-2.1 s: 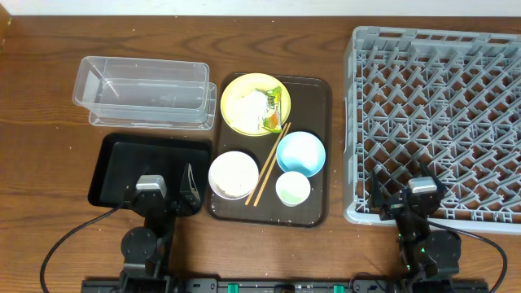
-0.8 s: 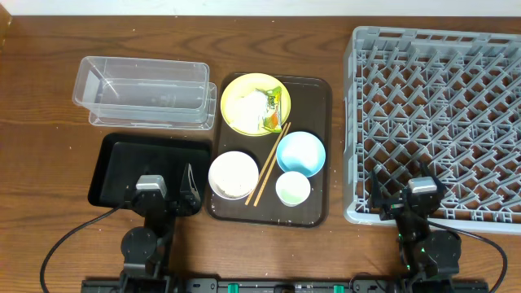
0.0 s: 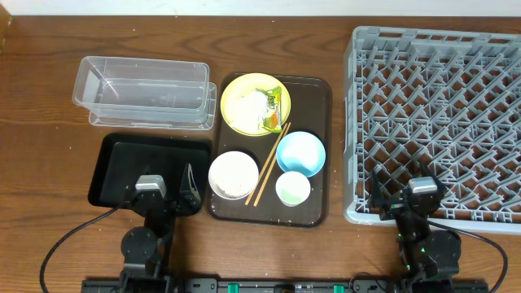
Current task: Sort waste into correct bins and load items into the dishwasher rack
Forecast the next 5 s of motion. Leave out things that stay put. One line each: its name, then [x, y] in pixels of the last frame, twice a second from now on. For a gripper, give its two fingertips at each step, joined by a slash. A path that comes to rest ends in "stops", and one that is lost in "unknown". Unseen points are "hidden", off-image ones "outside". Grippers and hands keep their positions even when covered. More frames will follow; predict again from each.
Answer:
crumpled white napkin: [248, 109] [248, 109] [248, 109] [249, 108] [250, 107] [250, 105] [245, 92] [213, 85] [179, 86] hidden hidden
robot's left gripper: [151, 167]/[189, 166] [154, 175]/[191, 173] [171, 159]/[207, 157] [176, 143]/[212, 140] [204, 86]/[238, 88] [247, 115]/[267, 119] [256, 111]/[256, 111] [188, 78]/[189, 78] [178, 85]/[199, 83] [235, 108]/[258, 111] [254, 121]/[275, 125]
robot's right gripper: [373, 169]/[418, 163] [379, 166]/[425, 163] [378, 154]/[423, 152] [370, 149]/[414, 147] stops

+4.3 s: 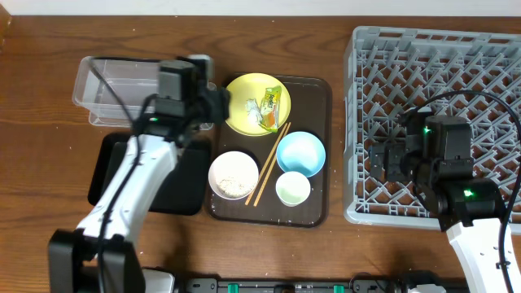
green and orange snack wrapper: [268, 109] [269, 111] [271, 113] [273, 115] [273, 115] [273, 115] [273, 115] [273, 115] [273, 115] [256, 110] [216, 98]
robot's left gripper: [211, 96]/[234, 96] [251, 117]/[273, 121] [264, 123]/[266, 123] [246, 102]/[247, 102] [170, 79]/[180, 77] [197, 88]/[218, 89] [253, 93]/[276, 105] [261, 109]/[282, 121] [259, 119]/[273, 127] [263, 126]/[265, 127] [220, 89]/[222, 90]

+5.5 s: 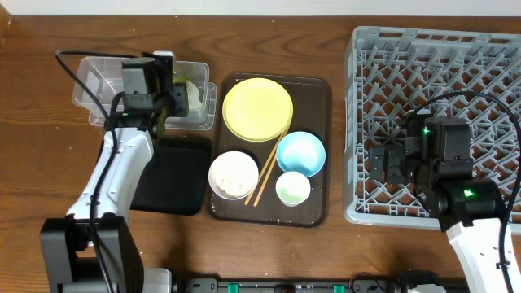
white bowl: [234, 175] [234, 175] [234, 175] [234, 175] [234, 175] [234, 175] [236, 173] [235, 171] [219, 164] [192, 153] [184, 148]
white rice: [234, 182] [234, 182] [234, 182] [234, 182] [234, 182] [234, 182] [236, 181] [235, 179] [218, 172] [190, 163] [179, 168]
robot's left gripper: [165, 88]/[186, 89] [161, 111]/[194, 108] [181, 137]/[213, 129] [227, 154]/[261, 159] [244, 161]/[265, 163] [251, 165]/[262, 166] [261, 172]/[268, 173] [261, 174]/[262, 174] [256, 168]/[257, 168] [210, 145]/[211, 144] [188, 139]/[188, 138]

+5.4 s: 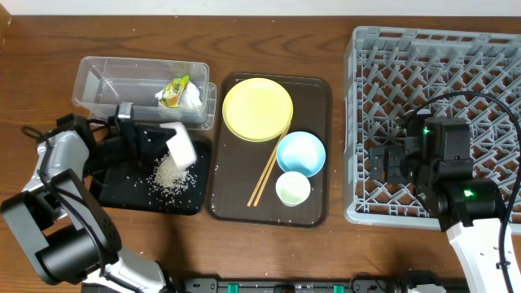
white bowl: [178, 145] [169, 143] [168, 142] [168, 143] [168, 142] [168, 141] [177, 143] [216, 154] [229, 154] [235, 157] [239, 158]
robot's left gripper: [173, 132]/[173, 131] [159, 129]/[159, 128] [159, 129]/[158, 129] [159, 129]/[158, 129] [158, 127]/[157, 127] [157, 126]/[157, 126] [162, 126]/[161, 125] [230, 153]/[231, 153] [251, 156]/[252, 157] [240, 156]/[258, 158] [255, 150]/[274, 154]

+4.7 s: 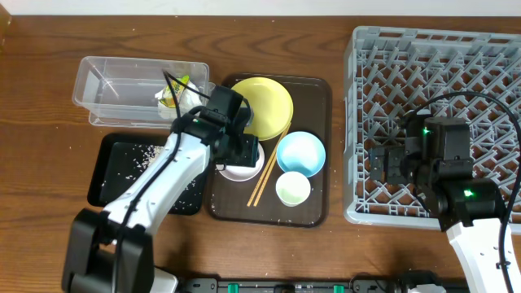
pale green cup: [293, 188] [293, 188] [291, 193] [275, 163] [274, 116] [279, 120] [284, 125] [288, 129] stops
robot's left gripper: [240, 154]/[260, 156] [269, 163]/[288, 170] [279, 191]/[281, 192] [262, 157]/[263, 158] [264, 121]/[264, 120] [275, 131]/[275, 131] [279, 134]/[279, 134] stops
robot's right gripper: [370, 152]/[413, 150] [370, 152]/[413, 150] [370, 153]/[413, 151] [372, 139]/[416, 139] [315, 153]/[338, 141] [293, 150]/[297, 126] [293, 146]/[292, 120] [294, 146]/[292, 120] [294, 149]/[292, 123] [287, 148]/[287, 127] [286, 146]/[287, 122]

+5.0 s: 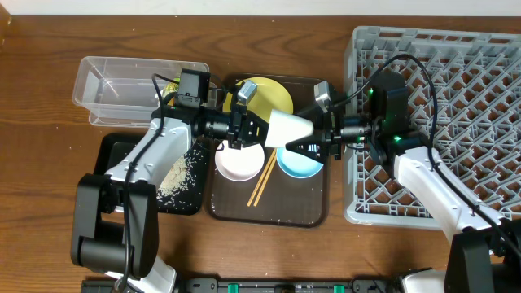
pale green cup: [288, 129] [287, 130] [297, 122] [359, 113] [424, 130] [451, 166] [444, 175] hidden hidden hidden hidden
robot's left gripper: [279, 134]/[279, 134] [278, 134]/[279, 132] [242, 145]/[249, 138] [203, 143]/[218, 139] [197, 143]/[214, 139] [197, 143]/[214, 139] [197, 143]/[214, 140] [197, 144]/[214, 140] [194, 146]/[212, 142] [172, 156]/[192, 150] [170, 156]/[191, 150]
robot's right gripper: [286, 146]/[287, 122] [286, 143]/[287, 124] [292, 134]/[300, 122] [347, 115]/[367, 113] [435, 133]/[463, 140] [441, 163]/[467, 173] [426, 160]/[469, 177] [393, 106]/[429, 112] [310, 127]/[338, 114] [312, 147]/[326, 143] [322, 145]/[322, 145]

